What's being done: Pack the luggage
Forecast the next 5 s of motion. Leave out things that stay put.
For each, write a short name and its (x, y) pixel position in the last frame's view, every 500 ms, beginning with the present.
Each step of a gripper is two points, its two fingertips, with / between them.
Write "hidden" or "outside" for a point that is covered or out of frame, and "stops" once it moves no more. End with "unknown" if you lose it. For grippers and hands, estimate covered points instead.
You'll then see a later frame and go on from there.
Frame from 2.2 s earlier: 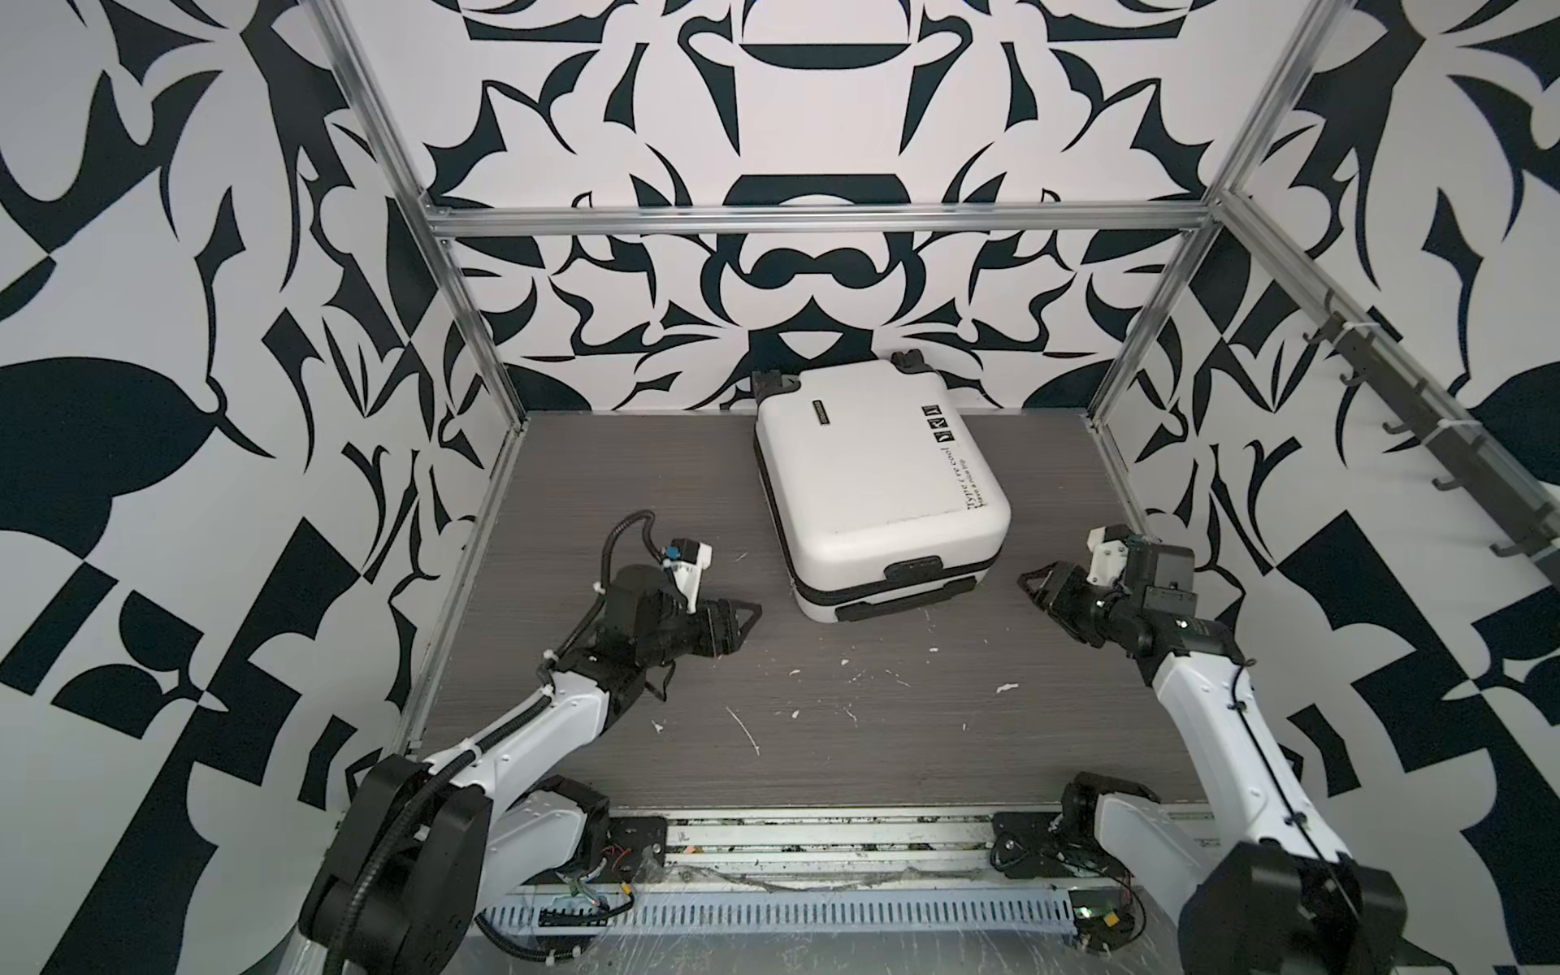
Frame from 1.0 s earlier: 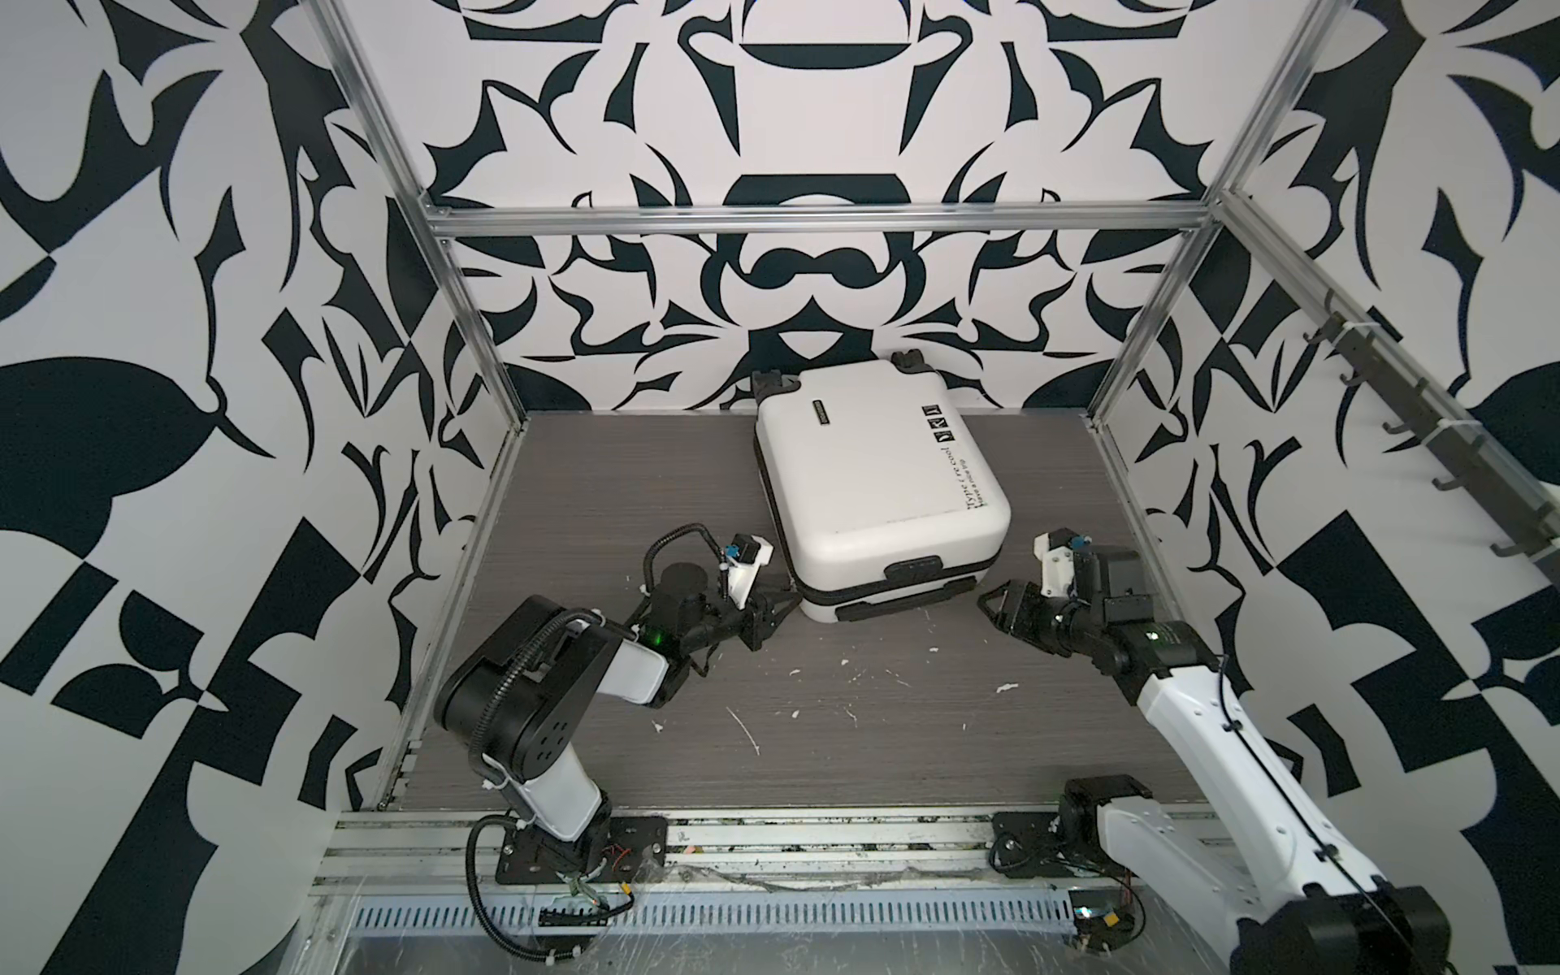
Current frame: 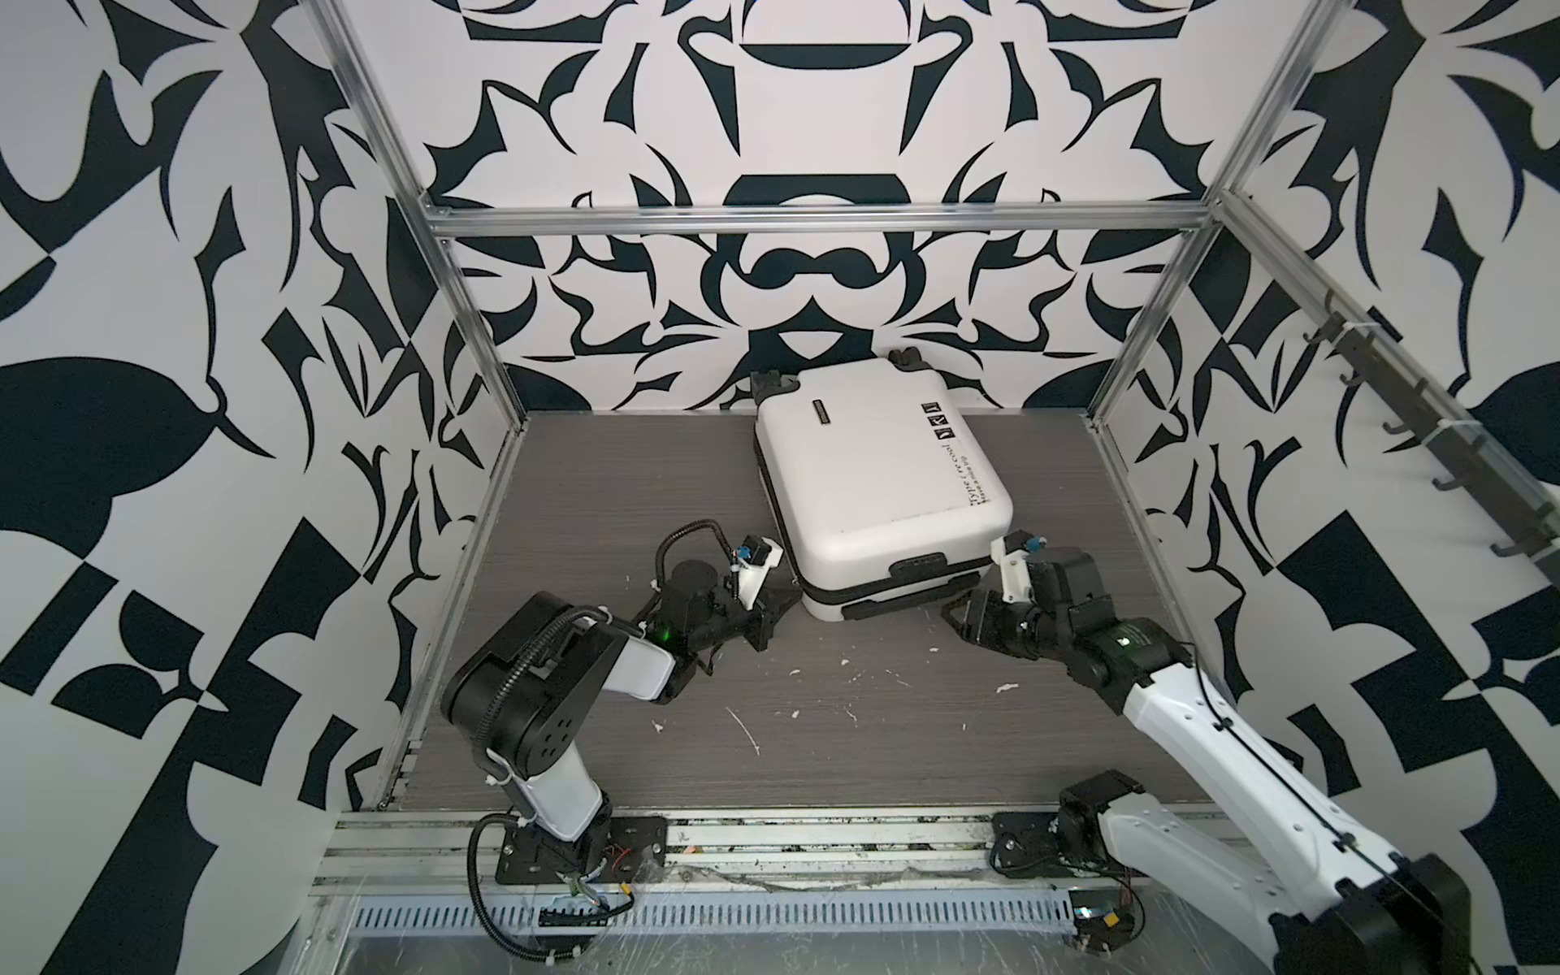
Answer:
robot's left gripper: (798, 590)/(798, 590) (793, 595)/(793, 595) (799, 605)/(799, 605) (817, 616)/(817, 616) (842, 619)/(842, 619) (844, 621)/(844, 622) (835, 609)/(862, 645) (846, 618)/(868, 644) (855, 609)/(879, 631) (840, 599)/(862, 616) (752, 577)/(787, 593)
robot's right gripper: (945, 612)/(967, 619) (859, 603)/(881, 605) (850, 585)/(872, 586) (843, 587)/(864, 589) (849, 588)/(873, 591) (954, 565)/(985, 574) (990, 584)/(1020, 598) (1010, 572)/(1037, 592) (1014, 557)/(1036, 579) (1027, 534)/(1047, 557) (1001, 519)/(1016, 540)

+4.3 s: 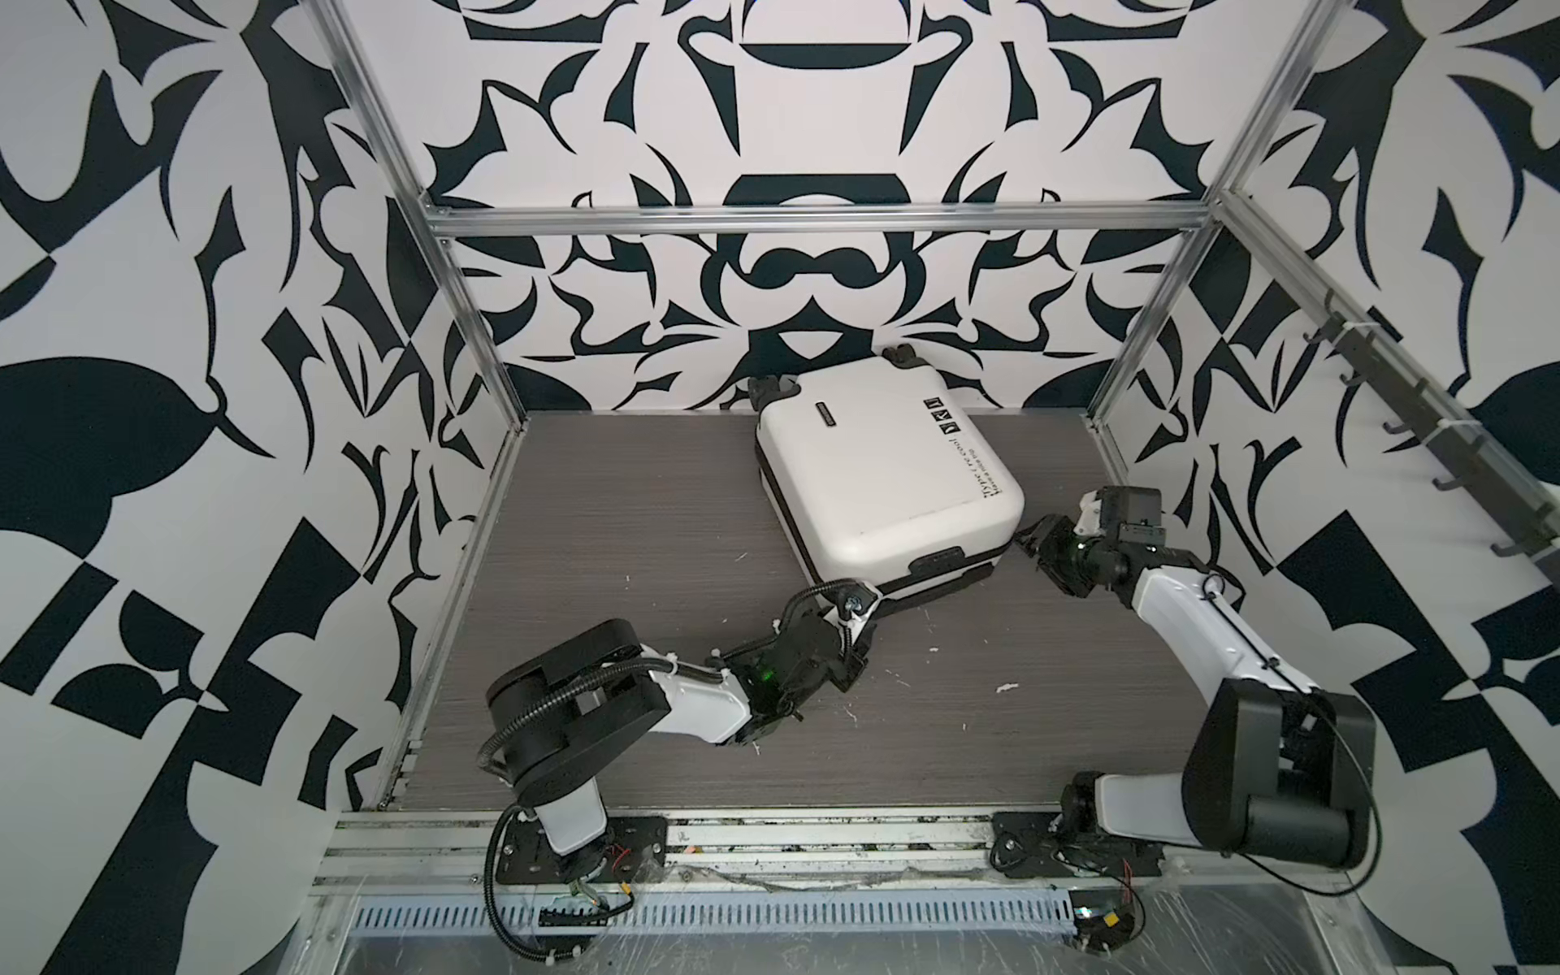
white hard-shell suitcase: (885, 483) (874, 480) (864, 478) (853, 475) (854, 474) (855, 473) (856, 473) (855, 473) (853, 473) (841, 478) (827, 485)
robot's left gripper: (853, 606)/(871, 621) (774, 573)/(804, 587) (765, 597)/(799, 622) (757, 583)/(787, 602) (750, 573)/(774, 587) (757, 570)/(771, 579) (770, 578)/(770, 579) (767, 585)/(767, 585) (777, 591)/(777, 591) (812, 596)/(812, 596) (871, 609)/(871, 609)
robot's right gripper: (1020, 538)/(1041, 561) (1014, 524)/(1029, 547) (993, 521)/(1009, 540) (968, 535)/(986, 552) (969, 543)/(987, 560) (969, 544)/(987, 561) (968, 545)/(986, 562) (964, 545)/(982, 561) (955, 552)/(974, 568) stops

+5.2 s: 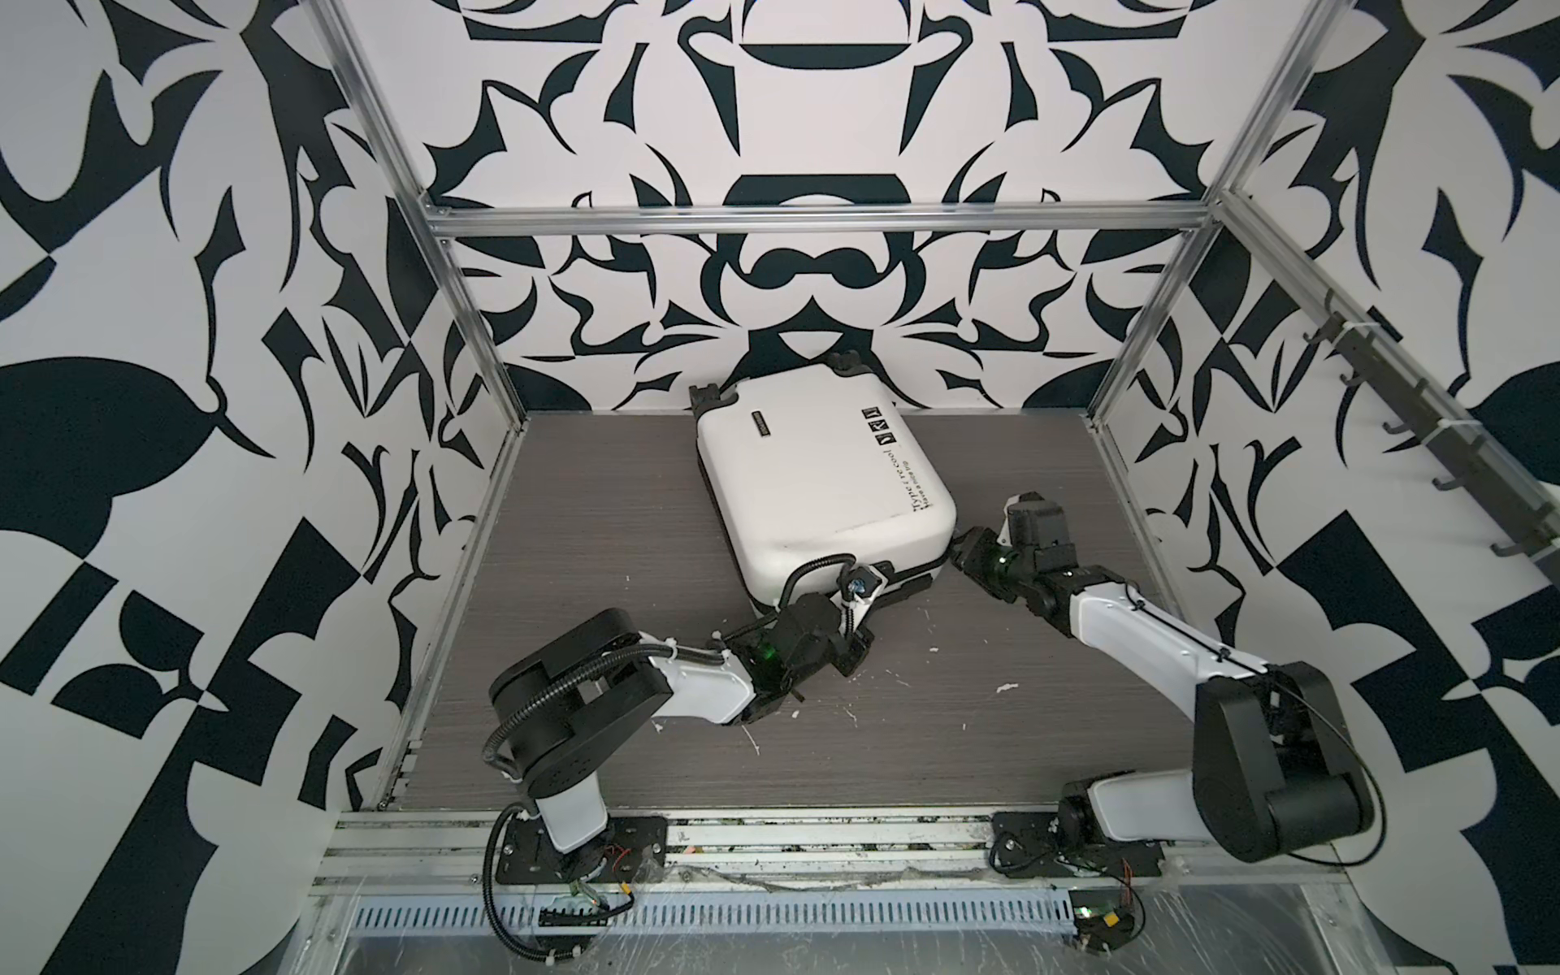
robot's left gripper: (874, 607)/(876, 609) (843, 611)/(878, 649) (764, 597)/(808, 618) (741, 643)/(783, 640) (732, 634)/(772, 623) (734, 629)/(774, 618) (735, 621)/(775, 609) (736, 618)/(774, 606) (736, 618)/(774, 605) (744, 630)/(777, 614) (783, 663)/(808, 637)
robot's right gripper: (949, 548)/(968, 564) (936, 564)/(959, 578) (915, 586)/(940, 594) (836, 620)/(862, 617) (840, 603)/(861, 603) (870, 593)/(899, 590) (859, 608)/(879, 603) (844, 595)/(860, 590) stops

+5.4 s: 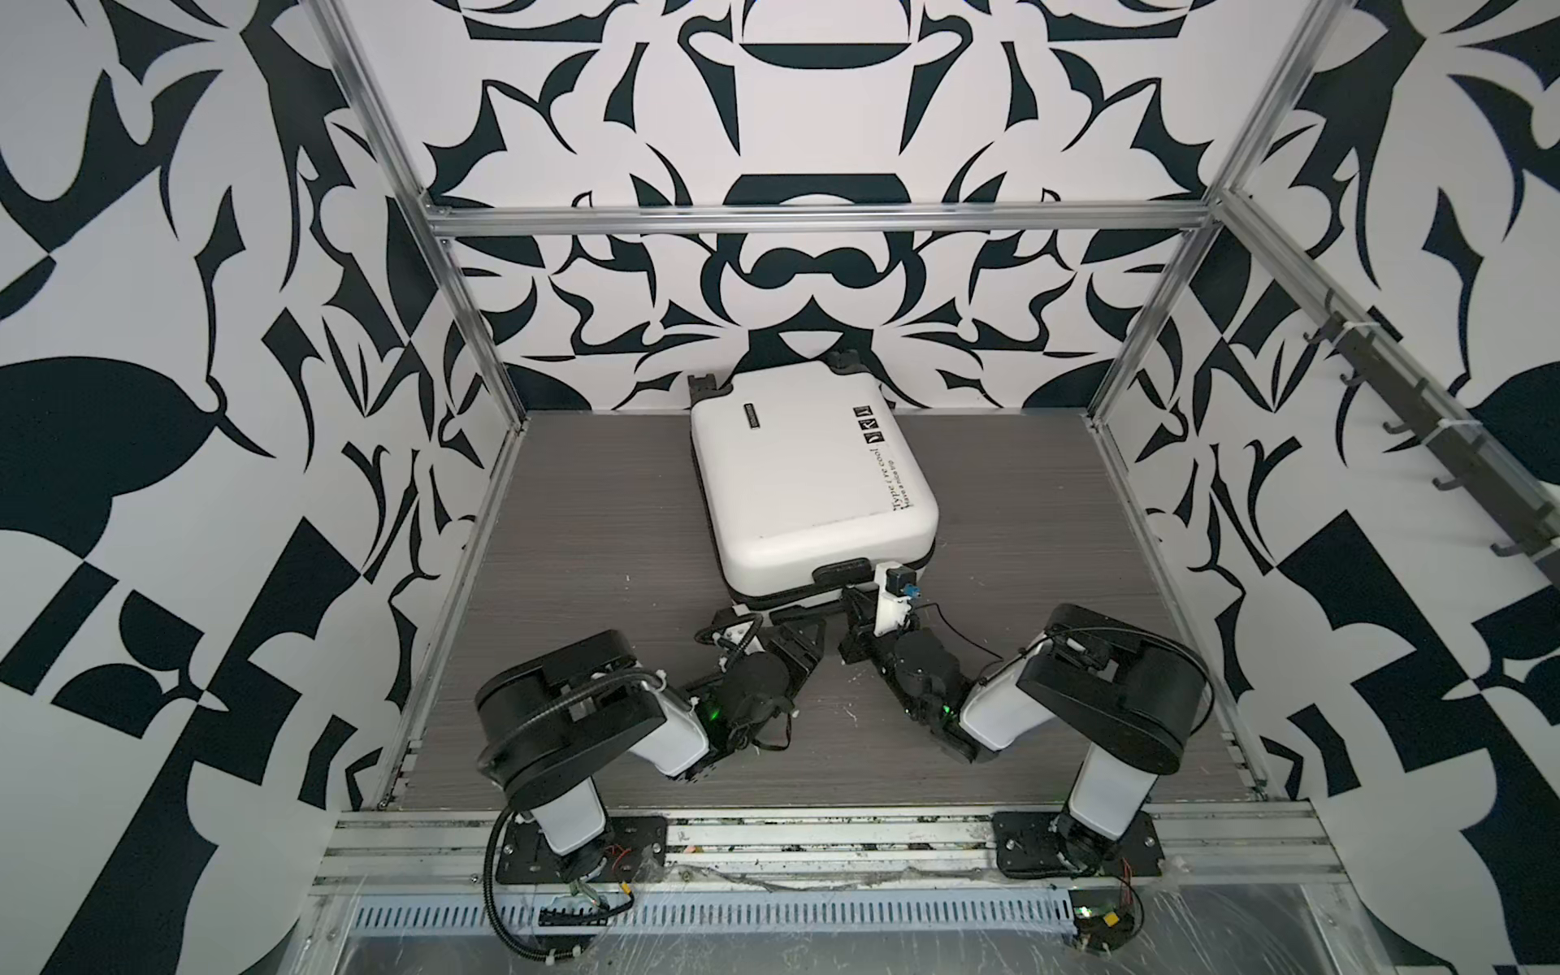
robot's left gripper: (805, 643)/(820, 619) (811, 632)/(824, 608) (813, 618)/(822, 598) (814, 607)/(821, 590) stops
robot's right gripper: (850, 589)/(850, 589) (851, 587)/(851, 587) (852, 586)/(852, 586) (852, 585)/(852, 585) (851, 585)/(851, 585) (856, 585)/(856, 585) (891, 569)/(891, 569) (861, 593)/(885, 583) (860, 607)/(881, 596) (852, 589)/(865, 583) (849, 581)/(852, 580)

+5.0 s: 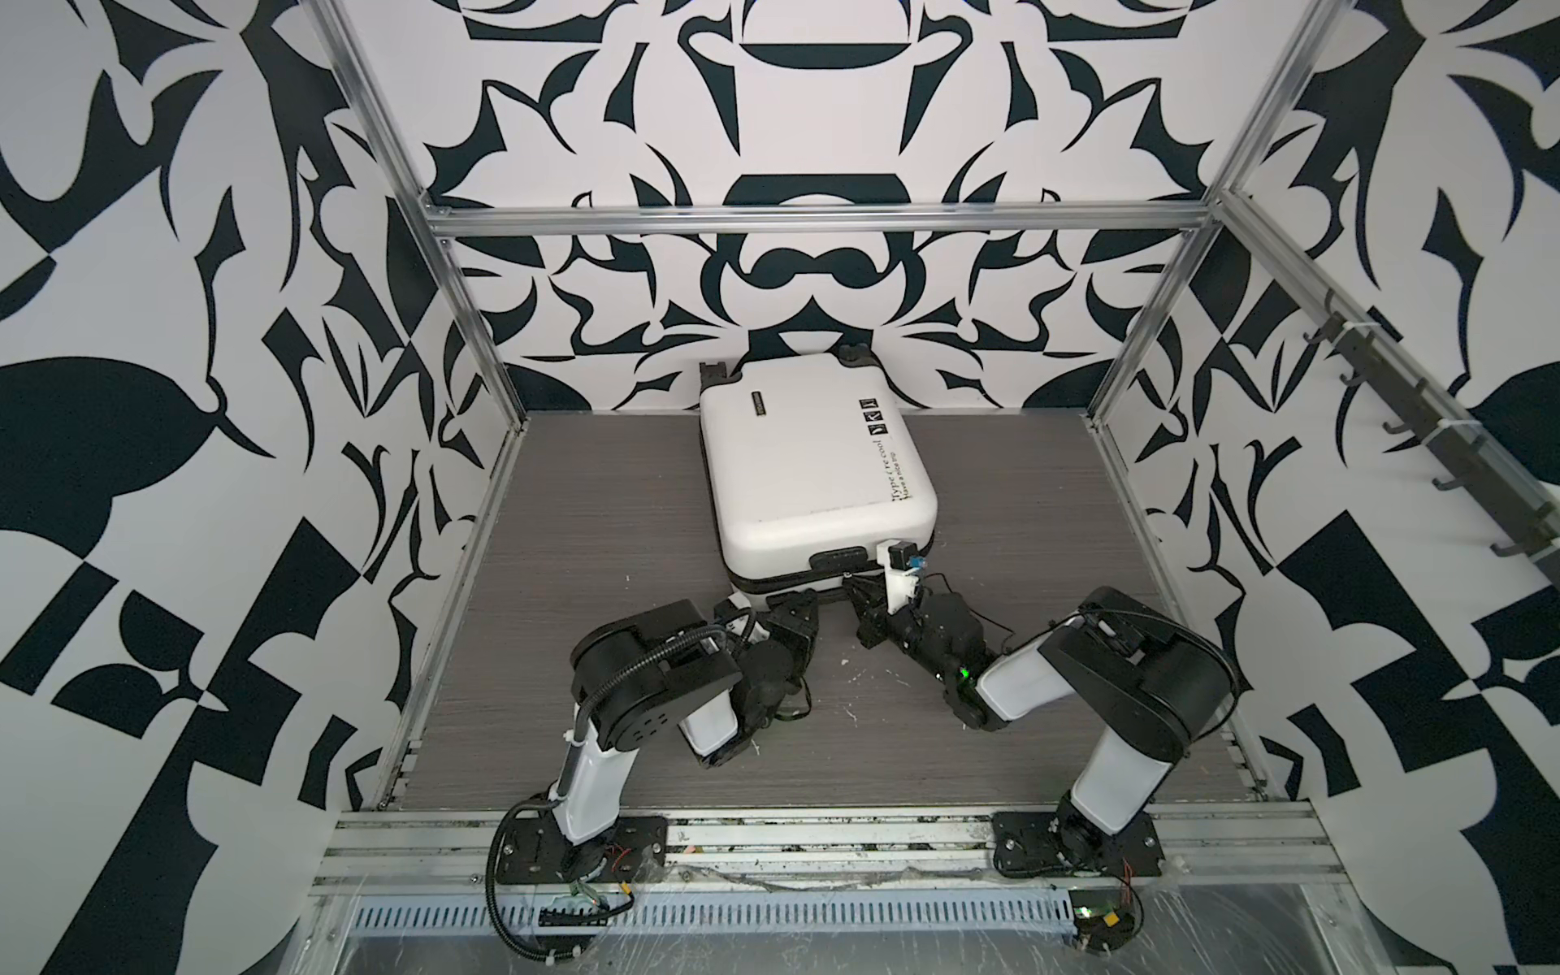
robot's left gripper: (811, 601)/(812, 593) (811, 601)/(812, 593) (810, 602)/(812, 594) (805, 613)/(807, 605) (799, 619)/(801, 610) (793, 625)/(796, 616) (791, 628)/(793, 620) (770, 637)/(792, 602) (707, 573)/(764, 555) (573, 479)/(641, 462) (540, 558)/(603, 539)
robot's right gripper: (849, 581)/(852, 580) (852, 580)/(852, 580) (886, 576)/(886, 576) (900, 581)/(900, 581) (921, 586)/(921, 586) (939, 587)/(939, 587) (937, 569)/(937, 569) (962, 553)/(986, 553) (1006, 537)/(1036, 546) (1027, 482)/(1067, 492) (1036, 543)/(1075, 549)

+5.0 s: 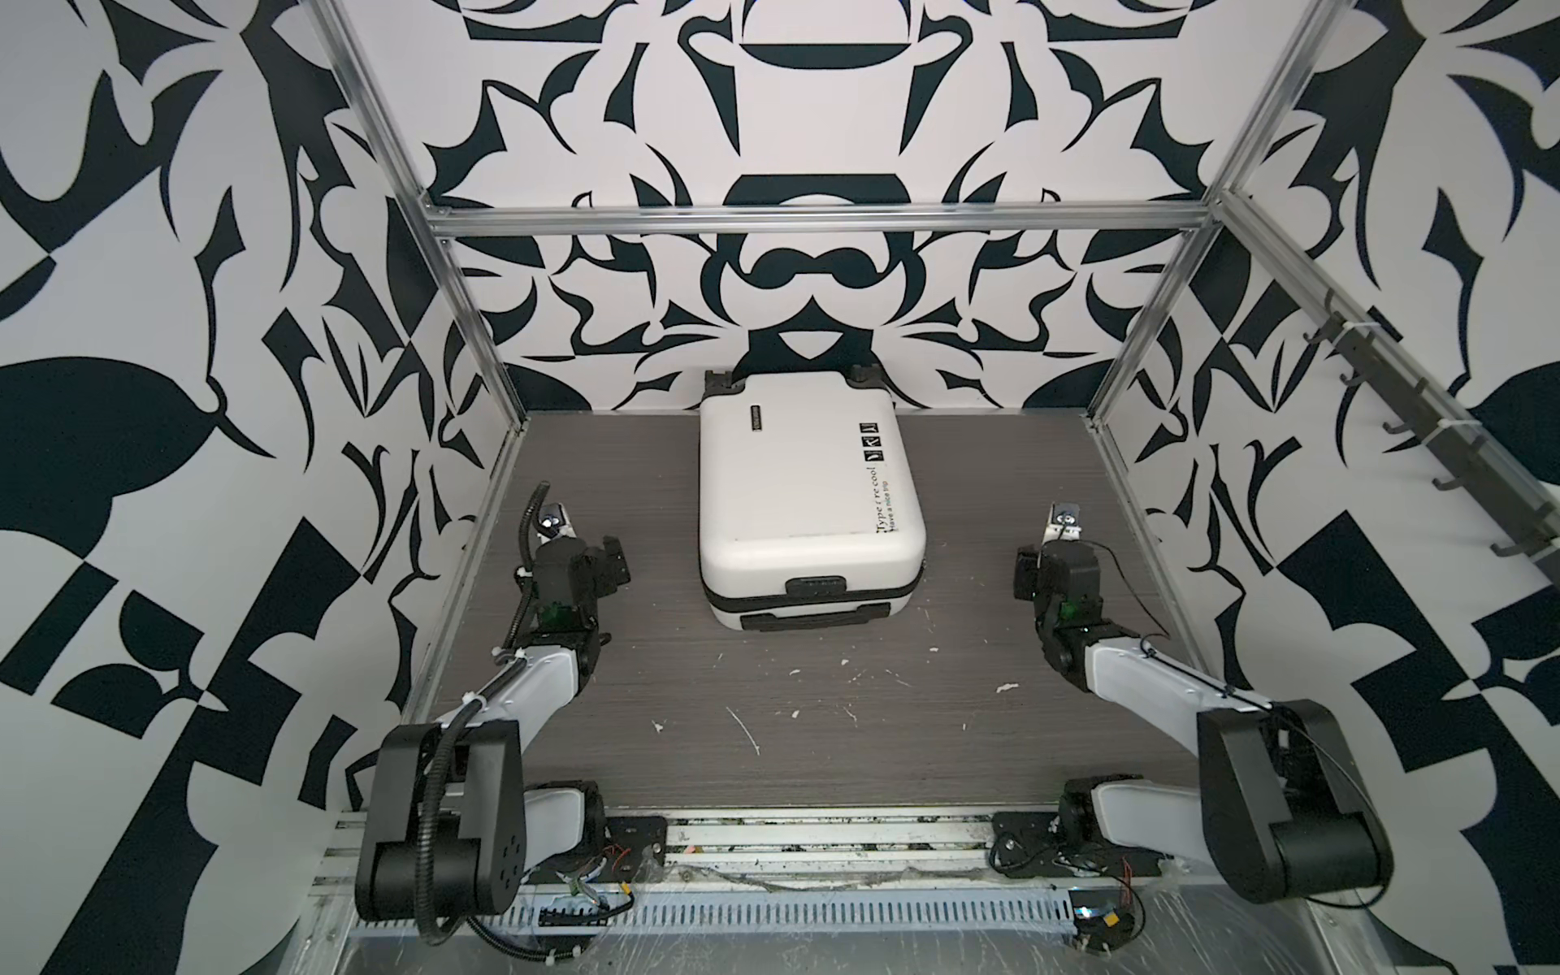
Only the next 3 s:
robot's left gripper: (542, 559)/(604, 541) (585, 579)/(645, 574) (584, 550)/(644, 545) stops
robot's right gripper: (1035, 549)/(1074, 555) (1013, 595)/(1053, 599) (1009, 553)/(1048, 558) (997, 556)/(1058, 562) stops

